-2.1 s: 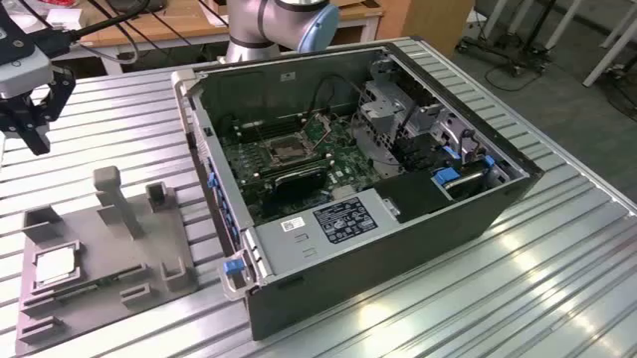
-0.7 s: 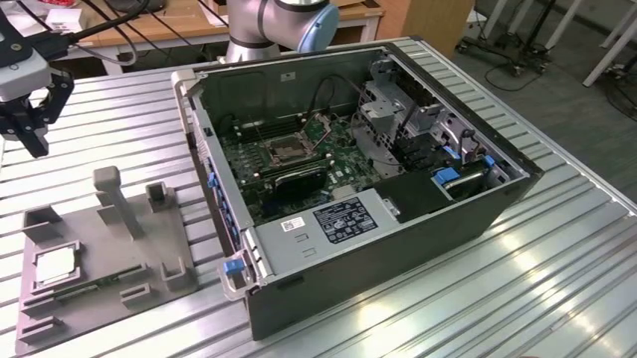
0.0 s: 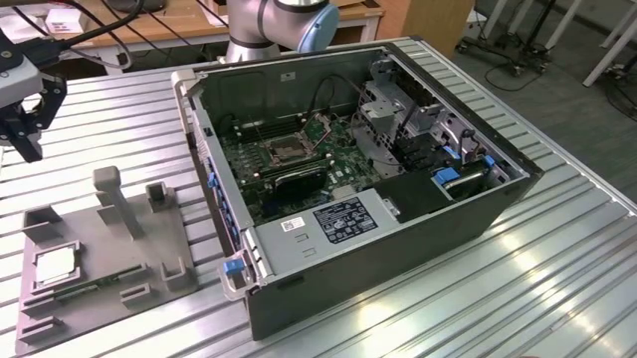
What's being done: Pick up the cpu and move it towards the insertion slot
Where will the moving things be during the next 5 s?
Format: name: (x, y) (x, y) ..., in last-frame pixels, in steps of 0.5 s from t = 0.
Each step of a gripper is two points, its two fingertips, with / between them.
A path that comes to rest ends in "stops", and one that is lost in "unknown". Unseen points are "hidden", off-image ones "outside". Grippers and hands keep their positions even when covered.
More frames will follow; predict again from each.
black two-finger robot gripper: (32, 161)/(39, 156) (30, 166)/(37, 161) (27, 171)/(34, 166) (26, 175)/(33, 170) (26, 176)/(33, 171) (25, 177)/(32, 172) (23, 180)/(30, 175) (22, 182)/(29, 177) (20, 184)/(27, 179) stops

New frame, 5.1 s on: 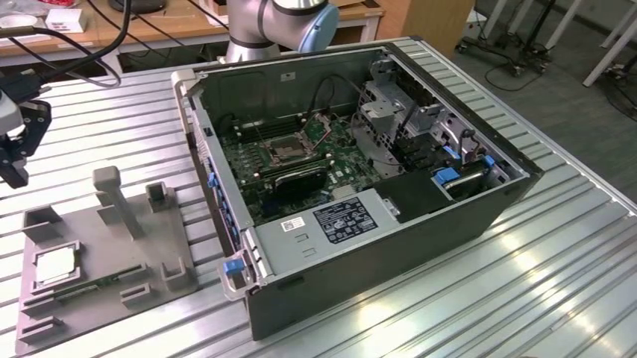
black two-finger robot gripper: (18, 186)/(25, 181) (17, 190)/(24, 185) (17, 192)/(24, 187) (17, 193)/(24, 188) (18, 194)/(25, 189) (19, 195)/(26, 190) (19, 195)/(26, 190) (18, 197)/(25, 192) stops

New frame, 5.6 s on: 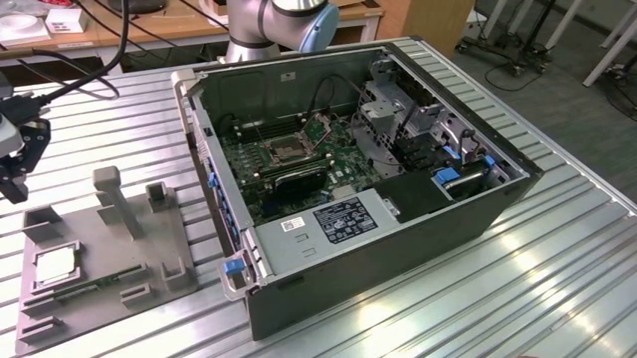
black two-finger robot gripper: (17, 202)/(24, 197) (17, 202)/(24, 197) (18, 203)/(25, 198) (18, 204)/(25, 199) (18, 204)/(25, 199) (19, 205)/(26, 200) (19, 206)/(26, 201) (19, 209)/(26, 204) (18, 212)/(25, 207) (18, 215)/(25, 210) (18, 218)/(25, 213)

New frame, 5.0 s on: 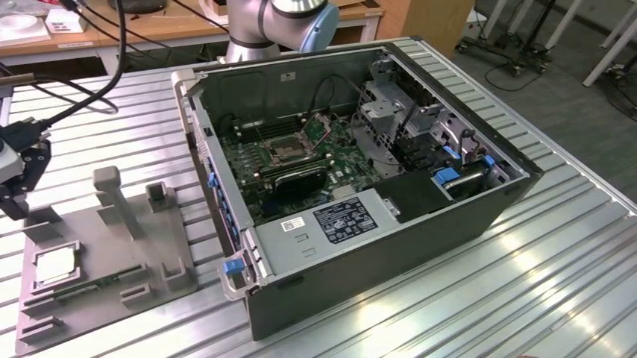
black two-finger robot gripper: (18, 218)/(25, 213) (17, 220)/(24, 215) (17, 223)/(24, 218) (19, 228)/(26, 223) (20, 233)/(27, 228) (22, 238)/(29, 233) (24, 244)/(30, 239) (27, 248)/(34, 243) stops

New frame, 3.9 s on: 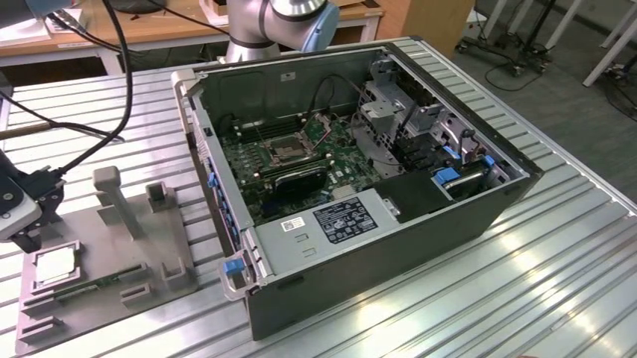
black two-finger robot gripper: (30, 251)/(37, 246) (30, 251)/(37, 246) (31, 251)/(38, 246) (31, 251)/(38, 246) (33, 254)/(40, 249) (35, 256)/(42, 251) (36, 257)/(43, 252) (36, 259)/(43, 254) stops

